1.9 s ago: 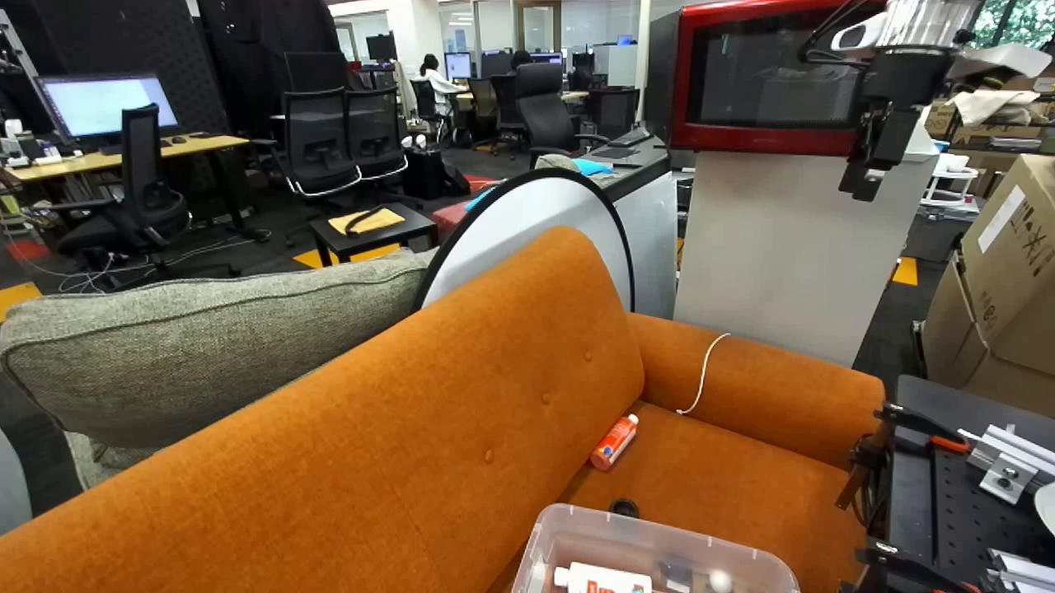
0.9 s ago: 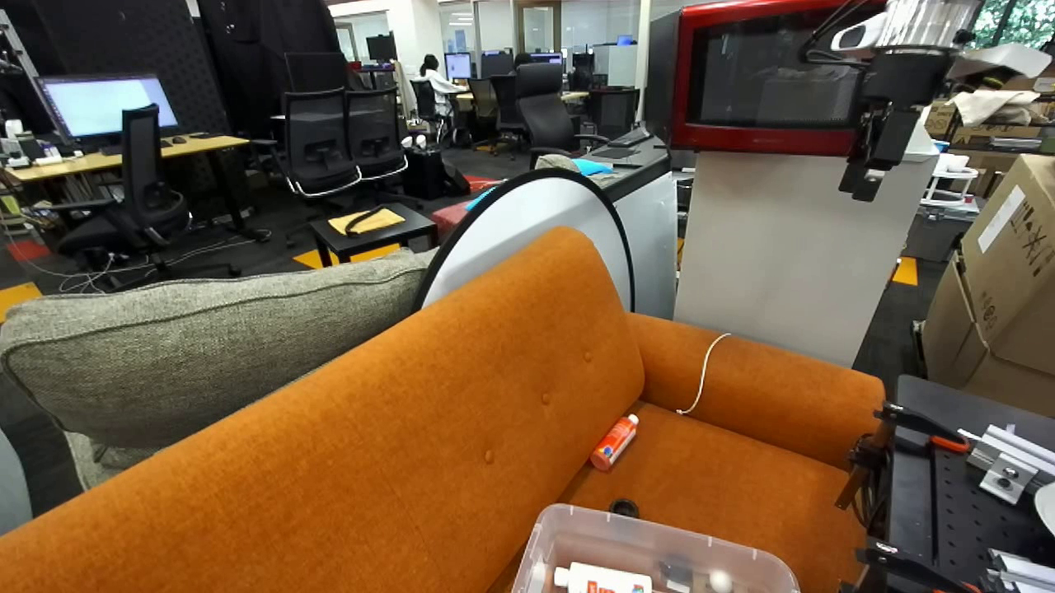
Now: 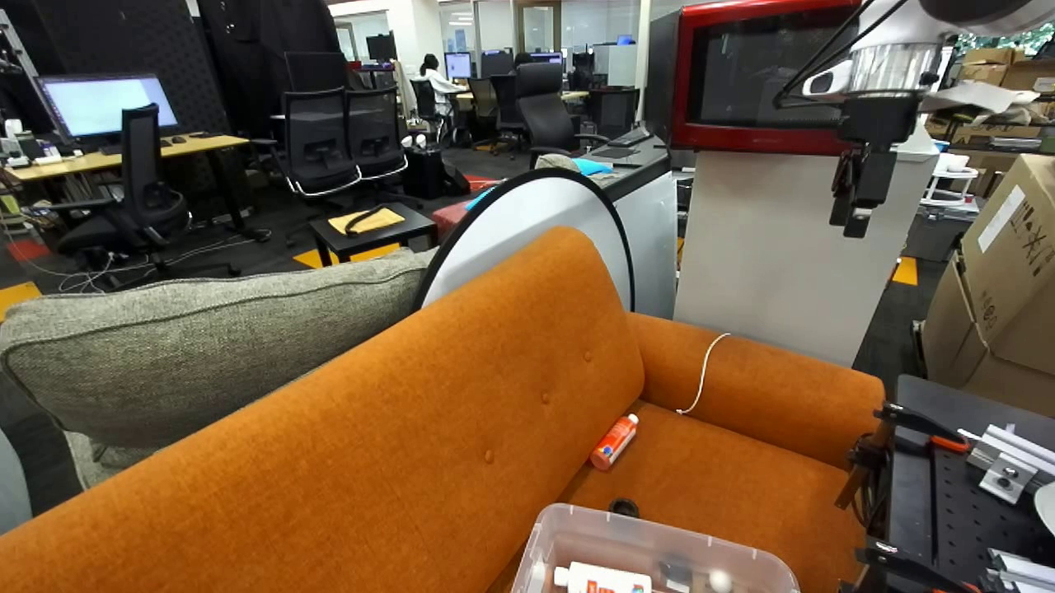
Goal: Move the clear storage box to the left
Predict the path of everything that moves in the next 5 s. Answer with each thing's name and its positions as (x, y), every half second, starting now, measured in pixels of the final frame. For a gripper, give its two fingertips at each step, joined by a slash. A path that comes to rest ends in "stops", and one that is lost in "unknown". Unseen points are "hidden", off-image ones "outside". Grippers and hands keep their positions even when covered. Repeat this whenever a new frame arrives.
gripper: (837, 223)/(853, 235) (791, 263)/(802, 282) (790, 264)/(799, 283) (751, 312)/(745, 337) (740, 321)/(732, 346) (734, 338)/(724, 365) (720, 371)/(709, 400) (719, 368)/(708, 398) (716, 416)/(706, 448) (711, 453)/(699, 484) (713, 460)/(701, 491)

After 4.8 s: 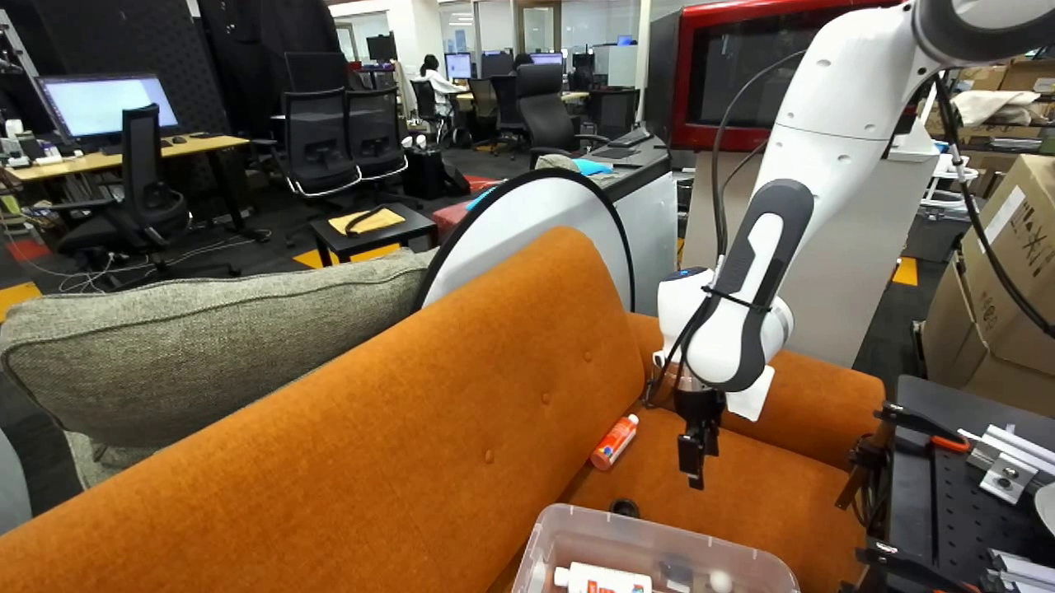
gripper: (709, 453)/(697, 484) (721, 479)/(708, 511) (718, 491)/(706, 522) (717, 496)/(705, 528) (713, 511)/(699, 543) (690, 485)/(675, 510) (688, 483)/(672, 505) (700, 492)/(684, 514) (704, 499)/(687, 520) (702, 500)/(686, 523) (694, 517)/(683, 544)

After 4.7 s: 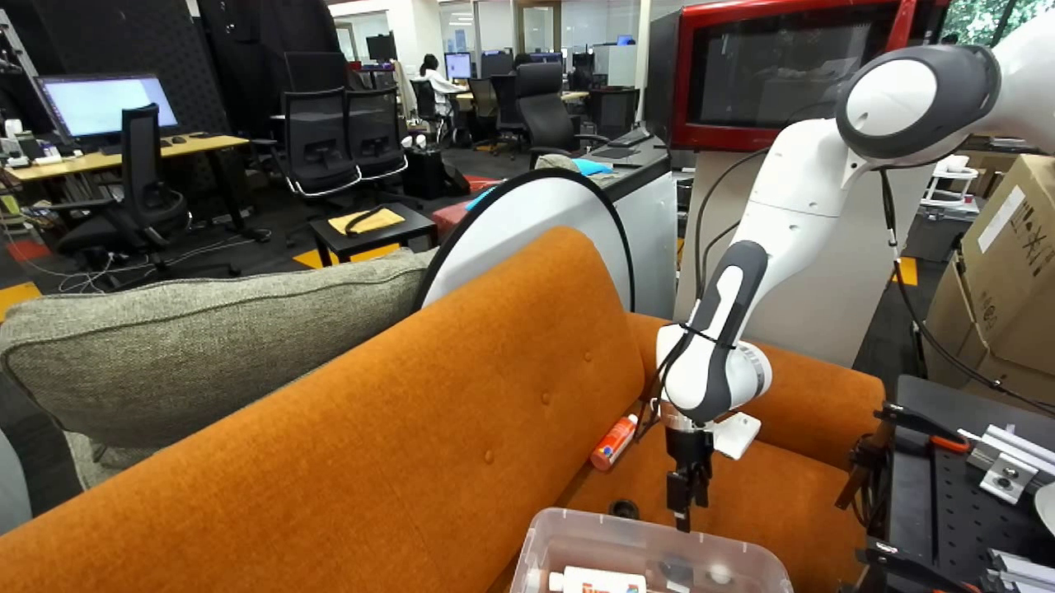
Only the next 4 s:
clear plastic storage box: (644, 567) (634, 571) (623, 576) (620, 577) (611, 580) (589, 584) (558, 589) hidden hidden
gripper: (700, 504)/(685, 527) (693, 524)/(683, 552) (679, 538)/(673, 568) (671, 550)/(668, 582) (668, 571)/outside outside outside outside outside

